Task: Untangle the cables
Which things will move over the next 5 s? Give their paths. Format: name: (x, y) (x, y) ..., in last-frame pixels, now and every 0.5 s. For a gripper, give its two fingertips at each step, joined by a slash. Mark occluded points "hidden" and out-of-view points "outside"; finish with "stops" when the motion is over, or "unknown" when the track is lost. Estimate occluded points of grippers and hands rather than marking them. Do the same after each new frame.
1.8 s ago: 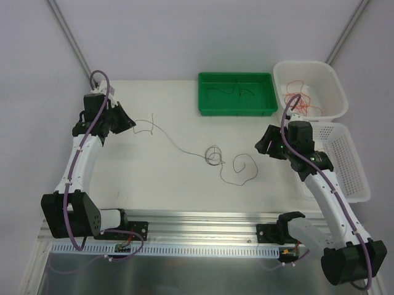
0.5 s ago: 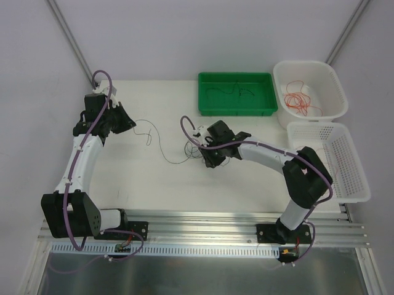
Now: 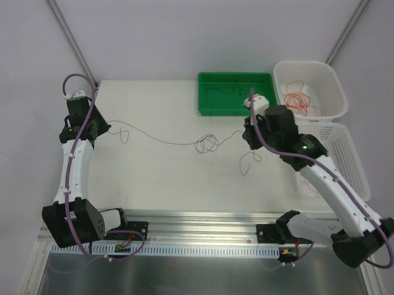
thin black cable: (165, 138) (157, 138) (153, 147) (148, 157) (153, 163) (160, 165) (160, 165) (160, 165) (160, 165) (161, 162) (168, 148)
thin black cable: (236, 150) (263, 131) (267, 130) (271, 128) (264, 110) (247, 89) (233, 90) (230, 93) stops
robot's left gripper: (105, 126)/(106, 125) (96, 135)/(97, 134) (94, 144)/(95, 144) (103, 145)/(103, 144) (135, 136)/(136, 135) (140, 134)/(141, 134) (142, 134)/(142, 134) (142, 134)/(143, 134) (141, 133)/(141, 133) (140, 133)/(141, 133) (131, 133)/(131, 133)
robot's right gripper: (244, 136)/(244, 136) (308, 115)/(308, 115) (323, 119)/(323, 119) (302, 110)/(302, 110) (267, 86)/(267, 86) (247, 63)/(247, 63) (227, 81)/(241, 80) (202, 114)/(216, 108) (171, 181)/(180, 173) (167, 187)/(172, 184) (190, 161)/(190, 161)

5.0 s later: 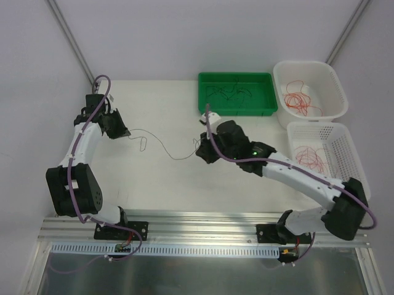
thin black cable: (170, 145) (179, 150) (186, 152) (188, 152) (190, 152) (191, 152) (189, 151) (187, 150) (186, 150) (187, 149) (187, 145)
robot's left gripper: (129, 133)/(130, 133) (129, 141)/(130, 141) (151, 129)/(165, 127) (186, 139)/(193, 148) (201, 151)/(205, 161) (205, 154)/(208, 158) (201, 149)/(201, 150) (199, 147)/(199, 147) (199, 147)/(199, 148) (196, 146)/(196, 147) (184, 137)/(184, 138)
robot's right gripper: (196, 153)/(196, 153) (220, 155)/(220, 155) (210, 165)/(210, 165) (210, 154)/(210, 154) (208, 147)/(208, 147) (200, 145)/(200, 145) (206, 144)/(206, 144) (204, 146)/(206, 144) (197, 147)/(198, 146) (204, 141)/(204, 141) (224, 141)/(224, 141)

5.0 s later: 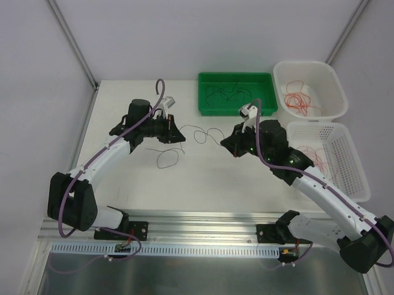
thin black cable: (187, 145) (188, 134) (196, 149) (201, 156) (196, 160) (188, 160) (195, 150) (207, 127) (220, 104) (226, 97) (229, 95)
robot's left gripper: (185, 138)/(185, 138) (160, 132)/(160, 132) (185, 142)/(186, 142) (172, 133)/(188, 137) (149, 126)/(169, 127) (147, 126)/(166, 126) (145, 126)/(164, 126) (143, 125)/(162, 125) (140, 124)/(160, 123) (134, 123)/(156, 122) (132, 124)/(155, 122)
robot's right gripper: (222, 142)/(222, 142) (260, 126)/(260, 126) (245, 149)/(245, 149) (227, 158)/(228, 158) (205, 156)/(207, 155) (188, 164)/(201, 159) (187, 167)/(195, 163) (196, 163)/(196, 163) (224, 108)/(224, 108) (247, 68)/(247, 68) (234, 98)/(244, 97)

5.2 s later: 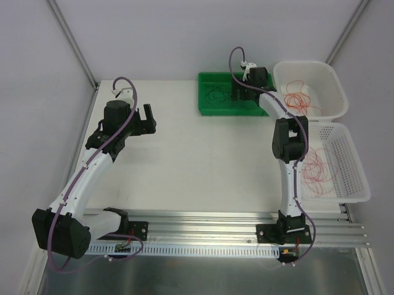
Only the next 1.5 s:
robot's left gripper: (132, 124)/(155, 122) (129, 122)/(152, 121) (120, 122)/(145, 120) (93, 152)/(119, 153)
robot's right gripper: (232, 96)/(248, 94) (252, 69)/(275, 67) (313, 141)/(344, 143) (314, 189)/(343, 191)

